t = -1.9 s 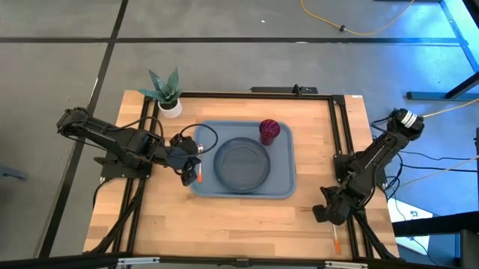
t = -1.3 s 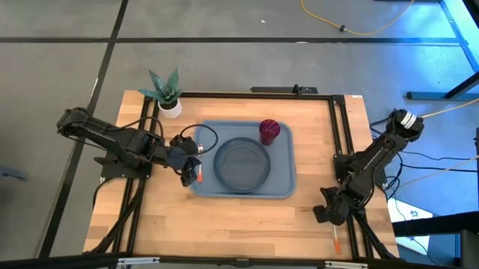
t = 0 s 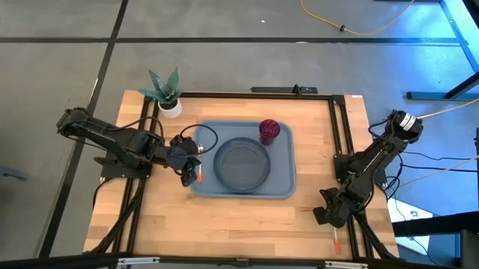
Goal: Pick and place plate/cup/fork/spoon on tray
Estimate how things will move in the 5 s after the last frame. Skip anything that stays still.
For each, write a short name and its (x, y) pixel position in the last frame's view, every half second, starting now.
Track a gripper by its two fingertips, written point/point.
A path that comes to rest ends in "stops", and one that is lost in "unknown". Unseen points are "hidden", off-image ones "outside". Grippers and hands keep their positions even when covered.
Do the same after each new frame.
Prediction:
robot's right gripper: (331, 222)/(334, 221) (330, 221)/(333, 221) (330, 221)/(332, 221) (320, 223)/(322, 223) (317, 229)/(319, 229) (328, 226)/(329, 225) (331, 208)/(332, 206) (330, 203)/(330, 201) stops

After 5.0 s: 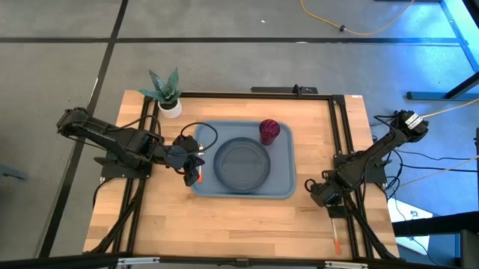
fork with orange handle: (335, 229) (334, 229) (332, 229) (327, 227) (315, 224) (303, 222) (300, 224) stops
robot's right gripper: (329, 202)/(329, 199) (329, 204)/(329, 201) (329, 203)/(329, 201) (324, 201)/(324, 201) (303, 195)/(303, 195) (301, 196)/(301, 196) (297, 197)/(297, 196) (300, 198)/(300, 196) (302, 218)/(304, 217) (303, 217)/(303, 217) (302, 223)/(306, 222)

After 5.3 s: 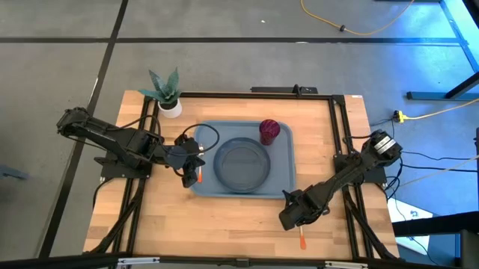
fork with orange handle: (301, 225) (301, 225) (301, 225) (293, 229) (276, 227) hidden hidden hidden (255, 213) stops
robot's left gripper: (205, 163)/(205, 163) (205, 163)/(205, 163) (205, 165)/(205, 165) (205, 165)/(205, 165) (205, 165)/(205, 165) (205, 165)/(205, 165) (205, 165)/(205, 165) (205, 165)/(205, 165) (204, 167)/(204, 167) (207, 170)/(207, 173) (222, 185)/(221, 189)
robot's right gripper: (300, 223)/(304, 222) (297, 218)/(301, 217) (298, 217)/(299, 216) (288, 222)/(288, 222) (274, 215)/(274, 215) (262, 215)/(262, 215) (255, 207)/(255, 207) (250, 210)/(251, 208) (256, 207)/(257, 205) (258, 201)/(259, 199) (275, 189)/(276, 187)

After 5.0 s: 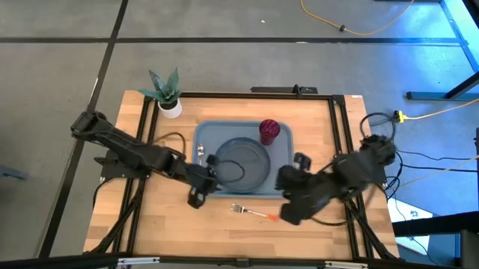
fork with orange handle: (255, 213) (255, 213) (255, 213) (256, 213) (257, 213) (257, 213) (257, 214) (257, 216) (257, 208) (255, 202) (253, 197)
robot's left gripper: (222, 185)/(221, 189) (227, 200)/(225, 203) (227, 207)/(225, 208) (231, 208)/(228, 209) (232, 209)/(230, 210) (234, 207)/(232, 209) (236, 209)/(234, 210) (235, 208)/(234, 208) (236, 200)/(236, 200) (237, 187)/(237, 187) (226, 195)/(226, 195)
robot's right gripper: (275, 189)/(276, 187) (304, 188)/(304, 186) (306, 189)/(306, 186) (306, 188)/(306, 185) (306, 188)/(306, 185) (306, 188)/(306, 185) (306, 188)/(306, 185) (305, 187)/(305, 184) (305, 185)/(305, 183) stops

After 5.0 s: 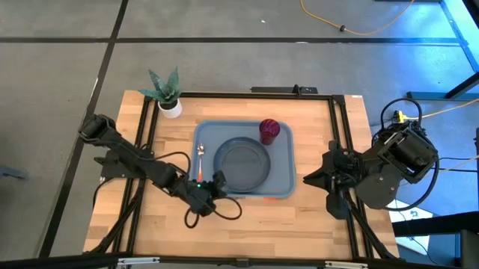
fork with orange handle: (253, 197) (239, 208) (225, 213) (210, 218) (210, 206) (209, 194) (209, 186) (213, 182) (216, 181) stops
robot's left gripper: (226, 195)/(226, 195) (214, 202)/(214, 202) (199, 218)/(199, 218) (191, 211)/(191, 211) (194, 199)/(194, 199) (191, 195)/(191, 195) (194, 184)/(194, 184) (197, 180)/(197, 180) stops
robot's right gripper: (304, 183)/(304, 180) (302, 176)/(302, 174) (296, 182)/(297, 179) (281, 188)/(282, 185) (267, 185)/(268, 183) (254, 175)/(255, 174) (238, 182)/(238, 180) (219, 186)/(219, 182) (214, 184)/(215, 179) stops

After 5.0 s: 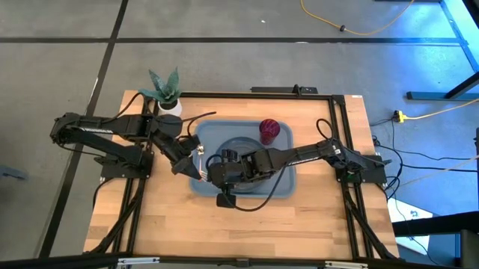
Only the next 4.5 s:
fork with orange handle: (219, 179) hidden hidden hidden hidden hidden hidden hidden hidden (239, 211)
robot's left gripper: (200, 178)/(200, 179) (196, 182)/(196, 183) (181, 178)/(182, 180) (178, 171)/(178, 173) (182, 166)/(182, 167) stops
robot's right gripper: (214, 180)/(214, 179) (217, 179)/(217, 179) (221, 163)/(221, 162) (235, 178)/(235, 177) (249, 194)/(250, 193) (244, 201)/(244, 201) (252, 211)/(252, 211) (246, 208)/(246, 208) (238, 207)/(239, 206) (235, 209)/(236, 207)

